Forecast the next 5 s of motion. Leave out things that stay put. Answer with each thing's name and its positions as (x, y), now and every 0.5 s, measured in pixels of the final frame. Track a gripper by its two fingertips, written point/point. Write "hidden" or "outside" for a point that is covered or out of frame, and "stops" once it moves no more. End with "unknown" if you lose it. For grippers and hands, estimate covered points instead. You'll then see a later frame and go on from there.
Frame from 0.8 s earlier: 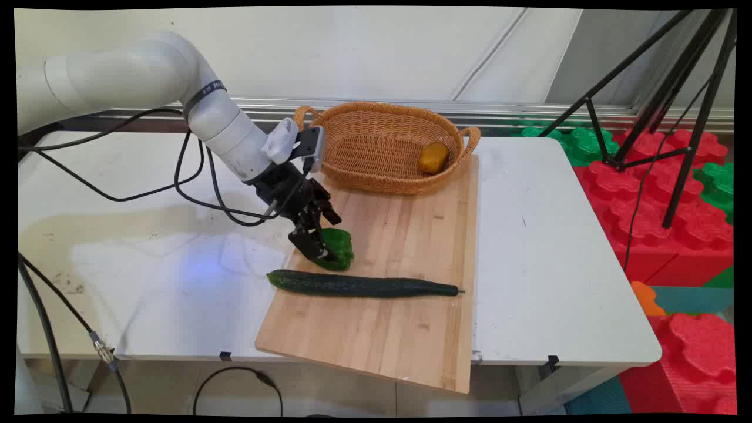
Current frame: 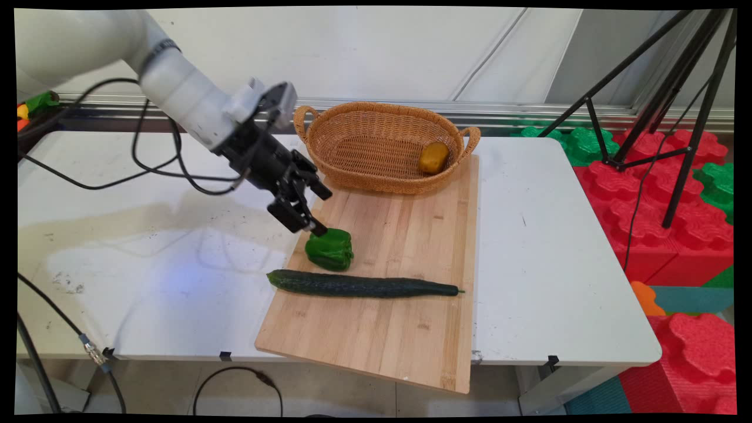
black two-finger gripper: (323, 233)/(329, 196) (303, 193)/(310, 158) (287, 166)/(294, 132) (281, 143)/(287, 109) (315, 130)/(315, 98) (355, 121)/(346, 92) (386, 129)/(373, 101) (408, 138)/(393, 111) (421, 146)/(406, 121) (429, 153)/(415, 128) (434, 157)/(419, 134)

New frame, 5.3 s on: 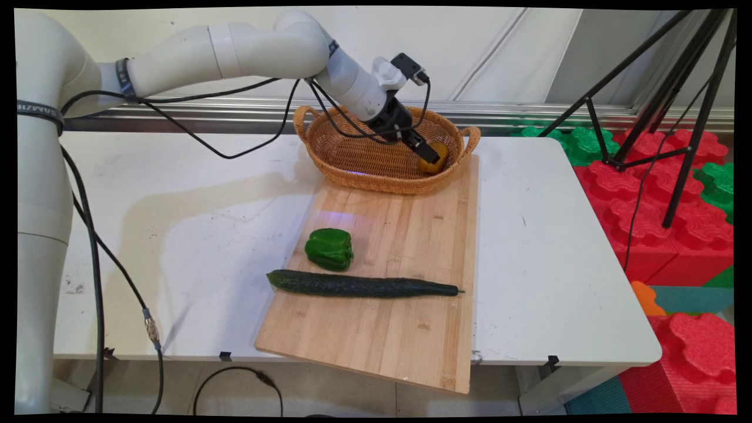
yellow-brown potato: (434, 157) (434, 157) (434, 157) (433, 157) (431, 157) (428, 149) (420, 134) (405, 125) (382, 133) (360, 161) (358, 195)
black two-finger gripper: (436, 160)/(422, 136) (441, 165)/(427, 142) (443, 168)/(429, 144) (441, 168)/(429, 146) (440, 168)/(429, 148) (435, 159)/(425, 139) (426, 145)/(417, 125) (408, 138)/(399, 118) (379, 148)/(374, 125) (354, 176)/(354, 150) (352, 212)/(354, 184)

